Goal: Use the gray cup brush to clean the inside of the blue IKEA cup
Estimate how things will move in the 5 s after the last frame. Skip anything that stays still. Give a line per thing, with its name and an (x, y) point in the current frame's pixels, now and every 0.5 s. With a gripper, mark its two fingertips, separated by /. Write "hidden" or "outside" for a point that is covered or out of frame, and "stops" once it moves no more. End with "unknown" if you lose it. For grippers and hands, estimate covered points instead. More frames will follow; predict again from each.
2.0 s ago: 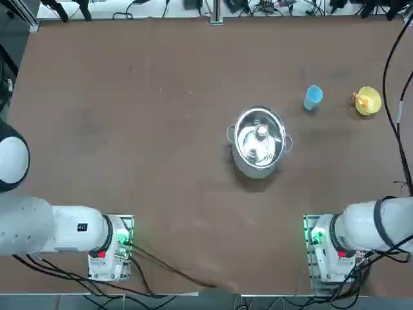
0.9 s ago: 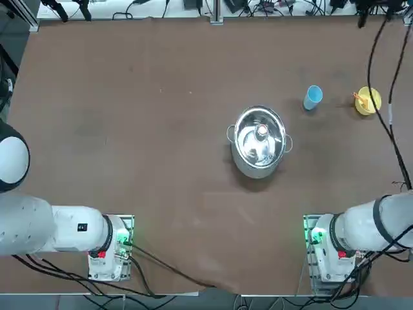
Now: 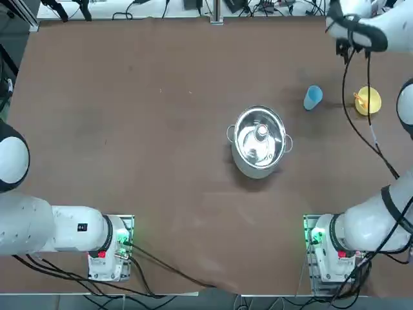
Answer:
cup brush with orange handle: (361, 101) (361, 101) (361, 101) (361, 101) (361, 101) (361, 101) (361, 101) (361, 101) (362, 101) (363, 99) (366, 91)
right gripper: (345, 63)/(368, 59) (344, 81)/(362, 77) (345, 88)/(361, 84) (345, 94)/(359, 90) (348, 97)/(360, 93) (349, 98)/(361, 94) (350, 98)/(361, 94) (351, 98)/(361, 95) (352, 99)/(361, 96) (353, 97)/(361, 93) (357, 87)/(364, 85)

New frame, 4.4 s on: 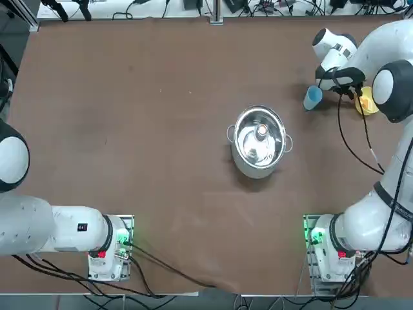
cup brush with orange handle: (362, 101) (365, 93) (368, 85) (374, 66) (369, 51) (348, 55) (331, 62) (324, 81) (321, 89) (320, 92) (318, 92)
right gripper: (352, 99)/(361, 96) (356, 90)/(364, 87) (361, 81)/(366, 79) (369, 61)/(375, 58) (366, 45)/(372, 43) (349, 45)/(355, 45) (334, 50)/(340, 51) (327, 70)/(332, 71) (324, 79)/(329, 80) stops

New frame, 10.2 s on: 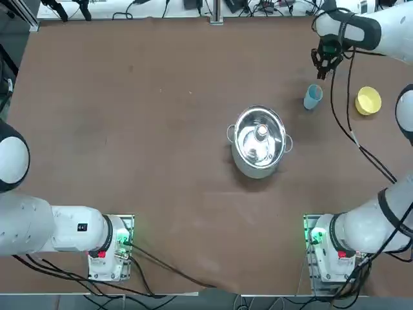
cup brush with orange handle: (316, 91) (315, 92) (314, 93) (314, 94) (318, 91) (316, 87) (314, 89) (312, 92) (316, 93) (318, 89) (322, 78)
right gripper: (319, 78)/(323, 79) (317, 80)/(322, 81) (316, 81)/(320, 82) (317, 83)/(321, 84) (321, 79)/(325, 80) (318, 74)/(323, 75) (315, 76)/(319, 77) (313, 79)/(318, 80) (317, 80)/(322, 81) (320, 76)/(325, 76) (325, 61)/(330, 62)

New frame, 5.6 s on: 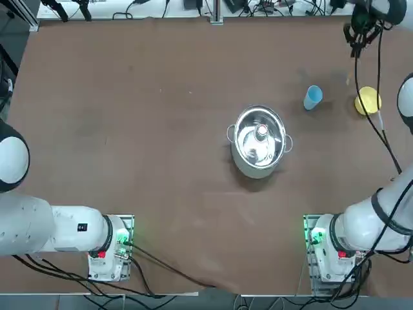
cup brush with orange handle: (350, 71) (360, 85) (366, 94) (367, 100) (366, 103) (364, 102) stops
right gripper: (352, 57)/(357, 58) (363, 73)/(368, 72) (368, 86)/(373, 84) (368, 95)/(374, 93) (364, 99)/(370, 98) (356, 97)/(372, 92) (347, 91)/(368, 85) (342, 69)/(363, 65) (345, 38)/(368, 36) (351, 18)/(375, 19) (355, 11)/(379, 12)

